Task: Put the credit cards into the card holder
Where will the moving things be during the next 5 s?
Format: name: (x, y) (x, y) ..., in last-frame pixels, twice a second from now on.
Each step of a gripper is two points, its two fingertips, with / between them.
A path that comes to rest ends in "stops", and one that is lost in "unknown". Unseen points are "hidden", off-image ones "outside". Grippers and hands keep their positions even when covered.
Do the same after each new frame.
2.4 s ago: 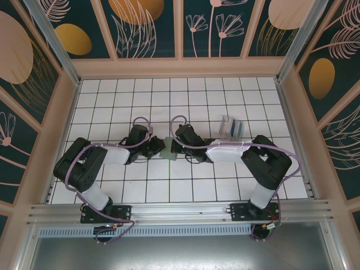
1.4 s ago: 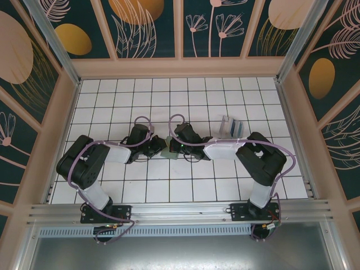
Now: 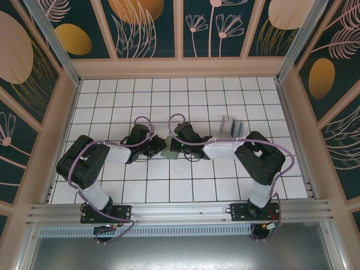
robot's left gripper: (166, 146)/(167, 145) (166, 146)/(167, 145) (166, 146)/(167, 145) (166, 146)/(167, 145) (166, 146)/(167, 145) (167, 146)/(168, 145) (161, 145)/(163, 143) (156, 145)/(158, 143) stops
robot's right gripper: (173, 143)/(173, 143) (173, 141)/(173, 142) (172, 144)/(172, 144) (172, 143)/(172, 143) (172, 146)/(172, 146) (174, 150)/(174, 150) (170, 149)/(174, 149) (170, 147)/(171, 147) (171, 149)/(175, 149) stops

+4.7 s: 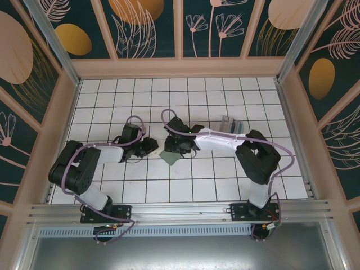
robot's right gripper: (169, 148)/(176, 149) (171, 150)/(177, 151) (174, 150)/(180, 152) (173, 150)/(179, 153) (176, 151)/(178, 152) (177, 150)/(179, 150) (176, 149)/(179, 150) (176, 149)/(180, 150) (178, 147)/(178, 147) (176, 147)/(176, 147) (175, 147)/(175, 147)

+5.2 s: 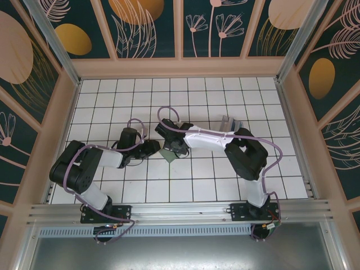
robot's right gripper: (175, 147)/(175, 147) (175, 148)/(175, 148) (174, 148)/(175, 148) (175, 148)/(175, 148) (174, 150)/(174, 150) (173, 150)/(173, 150) (173, 149)/(173, 149) (173, 149)/(173, 149) (173, 147)/(173, 147) (172, 144)/(172, 144) (170, 140)/(170, 140)

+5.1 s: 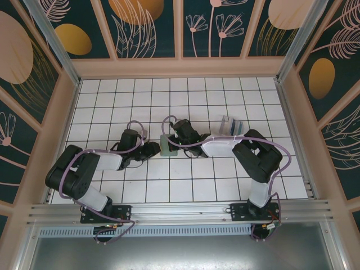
green card holder: (169, 145) (169, 145) (168, 146) (168, 146) (168, 146) (167, 146) (167, 147) (168, 148) (173, 151) stops
robot's left gripper: (158, 151)/(161, 149) (157, 150)/(161, 148) (158, 150)/(161, 148) (158, 150)/(161, 148) (159, 149)/(161, 148) (159, 149)/(162, 148) (159, 149)/(161, 147) (160, 148)/(162, 147) (153, 142)/(159, 138) (116, 119)/(136, 116) (103, 132)/(125, 131)
robot's right gripper: (170, 140)/(170, 140) (169, 141)/(169, 141) (169, 141)/(169, 141) (170, 142)/(170, 142) (169, 142)/(169, 142) (168, 142)/(168, 142) (166, 143)/(167, 143) (170, 149)/(170, 149) (169, 136)/(178, 133) (223, 110)/(245, 113) (251, 129)/(270, 135)

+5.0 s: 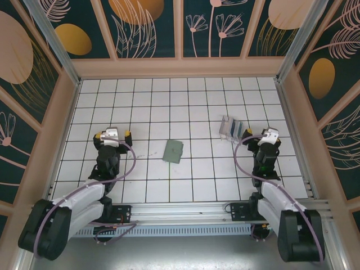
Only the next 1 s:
robot's left gripper: (103, 132)/(125, 131) (99, 129)/(120, 127) (97, 124)/(118, 122)
robot's right gripper: (251, 130)/(270, 135) (247, 124)/(266, 129) (247, 121)/(265, 125)

